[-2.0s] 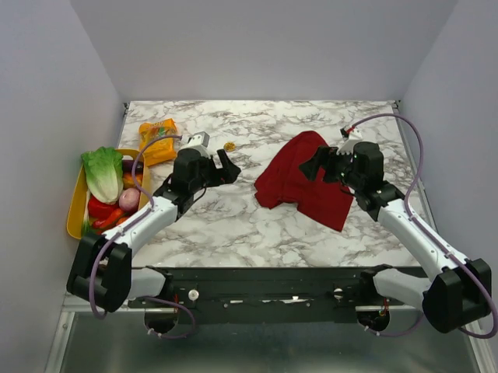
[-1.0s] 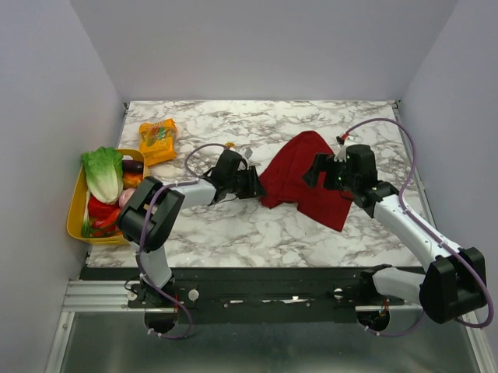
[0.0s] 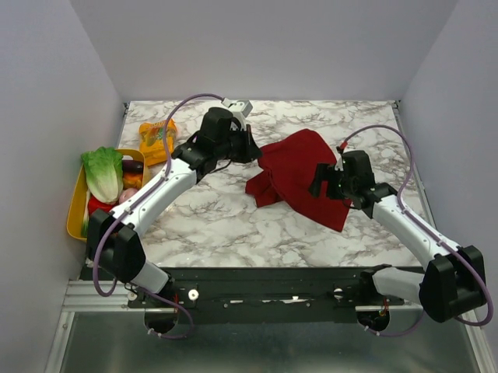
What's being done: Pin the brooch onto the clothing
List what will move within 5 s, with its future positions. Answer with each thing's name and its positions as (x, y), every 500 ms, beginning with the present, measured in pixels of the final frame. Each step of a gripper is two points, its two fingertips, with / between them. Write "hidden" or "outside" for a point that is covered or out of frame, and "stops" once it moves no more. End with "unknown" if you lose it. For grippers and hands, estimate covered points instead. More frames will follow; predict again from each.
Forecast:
red T-shirt: (302, 176) (285, 171) (279, 173) (276, 173) (274, 171) (273, 167) (272, 183) (275, 177) (281, 159) (286, 141) (286, 147)
robot's left gripper: (262, 153)/(262, 153) (240, 137)/(240, 137) (236, 142)/(236, 142) (234, 149)/(234, 149) (233, 147)/(233, 147) (223, 118)/(223, 118) (206, 90)/(206, 90) (236, 35)/(236, 35) outside (241, 158)/(241, 158) (241, 176)/(241, 176)
robot's right gripper: (311, 189)/(334, 191) (323, 208)/(348, 211) (302, 218)/(325, 220) (284, 217)/(304, 217) (295, 220)/(295, 220) (346, 131)/(346, 131) (375, 128)/(375, 128) (356, 66)/(356, 66) (393, 20)/(393, 20) (339, 174)/(339, 174) (347, 189)/(347, 189)

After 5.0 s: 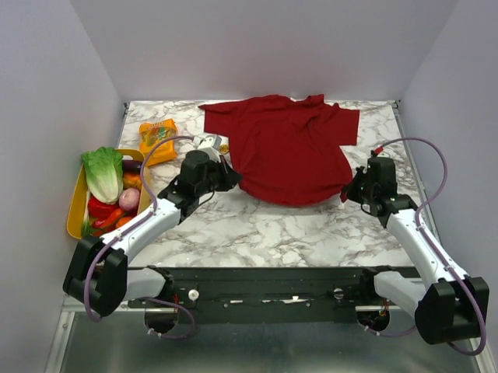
red T-shirt: (286, 147) (287, 157) (287, 165) (290, 170) (290, 170) (290, 170) (289, 170) stops
round gold brooch: (224, 148) (222, 150) (220, 155) hidden (219, 156) (219, 156) (217, 156) stops
robot's left gripper: (241, 176)/(241, 176) (241, 204)/(241, 204) (238, 221)/(238, 221) (232, 170)/(254, 169) (208, 130)/(227, 124) (222, 128)/(222, 128) (212, 131)/(212, 131) (203, 130)/(203, 130) (216, 134)/(216, 134) (240, 190)/(240, 190) (242, 212)/(242, 212)
robot's right gripper: (347, 189)/(347, 189) (350, 204)/(350, 204) (344, 213)/(352, 217) (334, 183)/(357, 193) (318, 180)/(339, 187) (314, 186)/(335, 193) (312, 189)/(332, 198) (315, 188)/(335, 197) (324, 141)/(344, 151) (348, 130)/(348, 130) (344, 142)/(344, 142)

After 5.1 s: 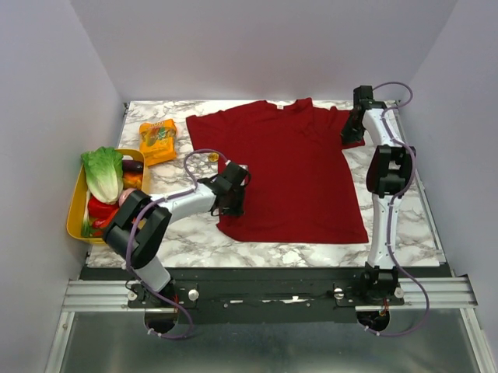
red T-shirt: (286, 171) (284, 176) (284, 176) (284, 177) (285, 182) stops
robot's left gripper: (241, 214)/(241, 214) (238, 217)/(238, 217) (250, 203)/(250, 203) (250, 219)/(250, 219) (249, 227)/(249, 227) (250, 229)/(250, 229) (231, 185)/(236, 185) (197, 172)/(209, 167) (195, 164)/(206, 159) (199, 165)/(206, 162) (201, 165)/(207, 162)
robot's right gripper: (345, 144)/(345, 144) (350, 151)/(350, 151) (325, 186)/(325, 186) (323, 212)/(323, 212) (326, 224)/(326, 224) (324, 216)/(324, 216) (309, 196)/(312, 196) (274, 180)/(286, 179) (226, 155)/(230, 155) (218, 160)/(218, 160) (215, 165)/(215, 165)

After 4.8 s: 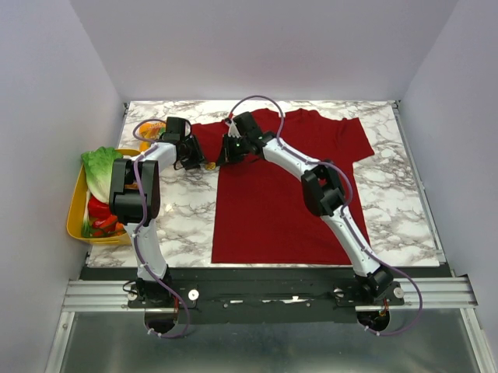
round gold brooch: (210, 166) (211, 166) (211, 166) (213, 166) (213, 166) (210, 170) (206, 181) (207, 190) stops
robot's left gripper: (200, 165)/(207, 162) (203, 165)/(208, 162) (206, 166)/(210, 164) (203, 164)/(208, 163) (211, 161)/(215, 161) (209, 164)/(213, 164) (205, 177)/(209, 176) (204, 183)/(210, 182) (196, 190)/(202, 187) (203, 188)/(207, 186) (203, 188)/(207, 186)
robot's right gripper: (216, 166)/(216, 166) (213, 167)/(213, 167) (214, 172)/(214, 172) (221, 165)/(221, 165) (244, 148)/(245, 148) (247, 151)/(247, 151) (251, 160)/(251, 160) (237, 176)/(241, 176) (214, 187)/(220, 187) (211, 189)/(216, 190) (210, 190)/(214, 190)

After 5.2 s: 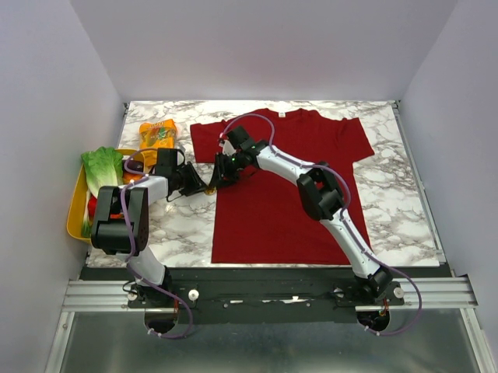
round gold brooch: (209, 190) (211, 193) hidden hidden hidden hidden hidden hidden (227, 164) (246, 166) (247, 166)
robot's left gripper: (204, 189)/(207, 187) (204, 189)/(207, 188) (209, 178)/(221, 178) (216, 178)/(230, 180) (222, 177)/(234, 181) (226, 178)/(231, 179) (226, 177)/(226, 177) (219, 175)/(219, 175) (227, 165)/(227, 165) (245, 171)/(245, 171) (245, 170)/(245, 170)
robot's right gripper: (209, 189)/(213, 190) (210, 192)/(210, 192) (219, 177)/(219, 177) (226, 176)/(226, 176) (226, 175)/(226, 175) (228, 176)/(228, 176) (225, 175)/(226, 175) (228, 166)/(237, 169) (248, 166)/(255, 164) (249, 163)/(251, 158) (251, 162)/(251, 162)

